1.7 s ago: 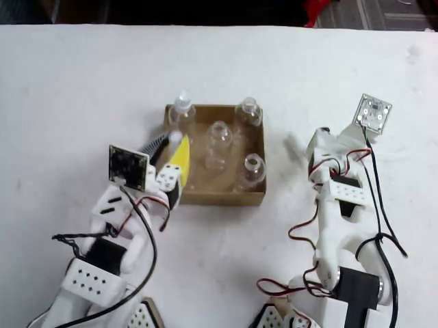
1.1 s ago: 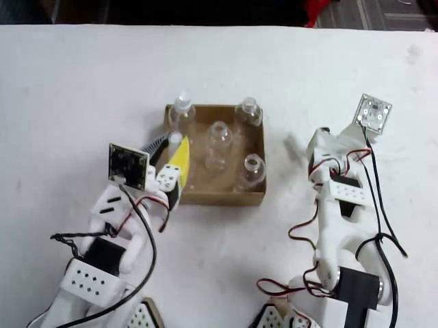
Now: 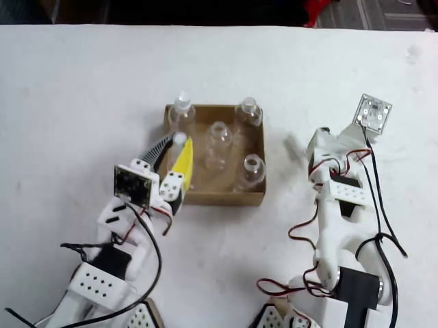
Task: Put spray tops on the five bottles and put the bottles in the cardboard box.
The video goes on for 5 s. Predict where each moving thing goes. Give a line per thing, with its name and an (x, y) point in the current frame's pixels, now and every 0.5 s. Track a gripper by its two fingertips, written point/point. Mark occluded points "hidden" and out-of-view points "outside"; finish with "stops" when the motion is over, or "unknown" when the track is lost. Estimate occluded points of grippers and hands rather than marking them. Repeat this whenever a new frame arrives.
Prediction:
clear plastic bottle: (177, 166) (175, 170) (175, 171) (183, 162) (191, 163) stops
white spray top with tube: (179, 143) (176, 151) (176, 152) (193, 131) (218, 135) stops
clear bottle with spray top: (183, 120) (182, 120) (182, 121) (184, 119) (191, 116) (186, 114) (186, 113) hidden hidden (186, 112) (183, 111)
clear plastic bottle: (218, 146) (218, 146) (218, 146) (221, 146) (231, 150) stops
left gripper: (173, 134)/(190, 137) (170, 142)/(187, 145) (169, 150)/(189, 156) (172, 156)/(210, 168) (170, 155)/(203, 165) (155, 154)/(173, 157) (167, 144)/(185, 152) (179, 146)/(202, 158) (183, 152)/(206, 167) (186, 152)/(207, 166) (187, 152)/(207, 166)

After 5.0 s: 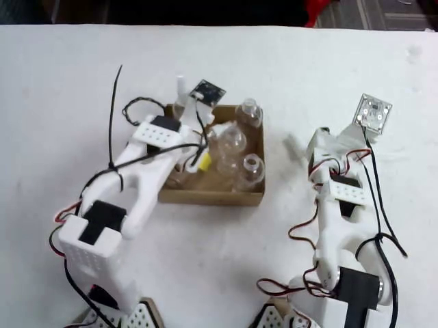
clear plastic bottle: (189, 163) (188, 161) (188, 155) (188, 146) (192, 137) (196, 129) (189, 139) (181, 157) (183, 162) (183, 163) (180, 158)
white spray top with tube: (216, 135) (216, 130) (217, 120) (220, 107) (220, 104) (220, 100) (222, 102) (223, 105) (223, 105) hidden hidden
left gripper: (187, 152)/(207, 166) (186, 150)/(207, 165) (185, 145)/(207, 160) (183, 136)/(208, 150) (183, 128)/(212, 142) (183, 119)/(217, 134) (176, 129)/(212, 143) (170, 143)/(207, 159) (174, 146)/(208, 165) (176, 146)/(207, 169) (170, 141)/(200, 165)
right gripper: (315, 150)/(327, 153) (315, 150)/(327, 153) (315, 150)/(327, 153) (315, 150)/(327, 153) (315, 150)/(327, 153) (315, 150)/(327, 153) (316, 149)/(328, 151) (299, 143)/(311, 143) (244, 143)/(258, 135) (201, 154)/(222, 138) (201, 152)/(226, 138)

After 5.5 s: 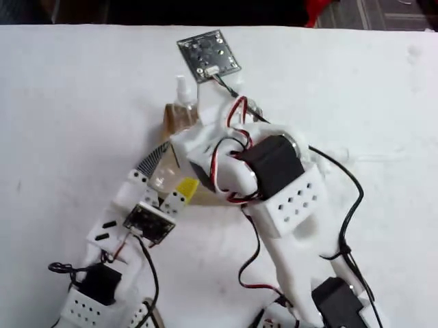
clear plastic bottle: (179, 159) (178, 158) (177, 156) (181, 161) (183, 165) (184, 167) (184, 169) stops
left gripper: (170, 141)/(203, 167) (168, 141)/(201, 169) (167, 141)/(198, 172) (166, 147)/(204, 173) (153, 144)/(207, 182) (132, 142)/(191, 169) (125, 147)/(184, 171) (141, 162)/(191, 196) (150, 173)/(193, 214) (133, 168)/(176, 210) (132, 169)/(176, 210)
right gripper: (191, 144)/(215, 132) (193, 143)/(212, 133) (196, 142)/(210, 135) (192, 143)/(206, 136) (187, 149)/(201, 141) (185, 152)/(199, 143) (183, 156)/(196, 147) (180, 160)/(194, 151) (178, 164)/(191, 155) (177, 165)/(191, 155) (174, 166)/(194, 152)

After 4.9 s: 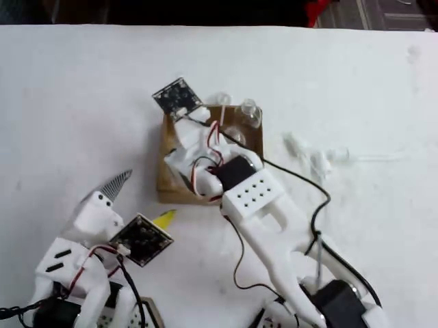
left gripper: (132, 169)/(176, 210) (132, 169)/(175, 210) (122, 160)/(172, 190) (112, 151)/(168, 169) (103, 143)/(165, 152) stops
right gripper: (174, 166)/(194, 152) (175, 167)/(196, 152) (198, 141)/(219, 130) (223, 112)/(244, 105) (233, 92)/(254, 87) (218, 101)/(238, 95) (216, 105)/(235, 99) (214, 106)/(231, 98) (214, 106)/(229, 98) (214, 105)/(226, 98) (214, 104)/(225, 98)

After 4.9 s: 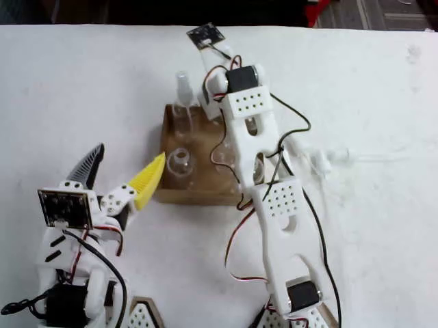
right gripper: (214, 105)/(224, 98) (214, 100)/(227, 94) (210, 96)/(228, 91) (203, 102)/(222, 96) (201, 106)/(218, 100) (201, 107)/(216, 101) (203, 106)/(214, 102) (204, 105)/(214, 102) (208, 103)/(219, 100) (215, 100)/(227, 96) (209, 105)/(220, 99)

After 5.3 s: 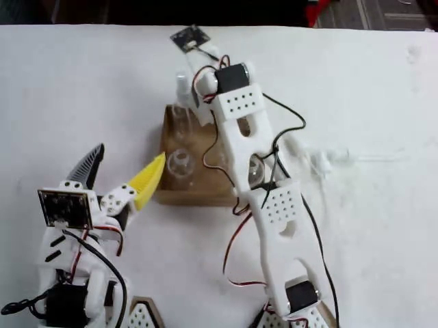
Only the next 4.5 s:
white spray top with tube: hidden hidden (221, 99) (222, 102) (223, 105) (223, 107) (223, 107) (222, 108) (229, 108) (237, 108)
right gripper: (205, 107)/(216, 100) (219, 104)/(231, 97) (226, 102)/(239, 96) (223, 101)/(236, 96) (219, 101)/(234, 97) (217, 101)/(233, 97) (218, 103)/(229, 100) (219, 104)/(229, 100) (226, 104)/(235, 101) (234, 105)/(244, 102)

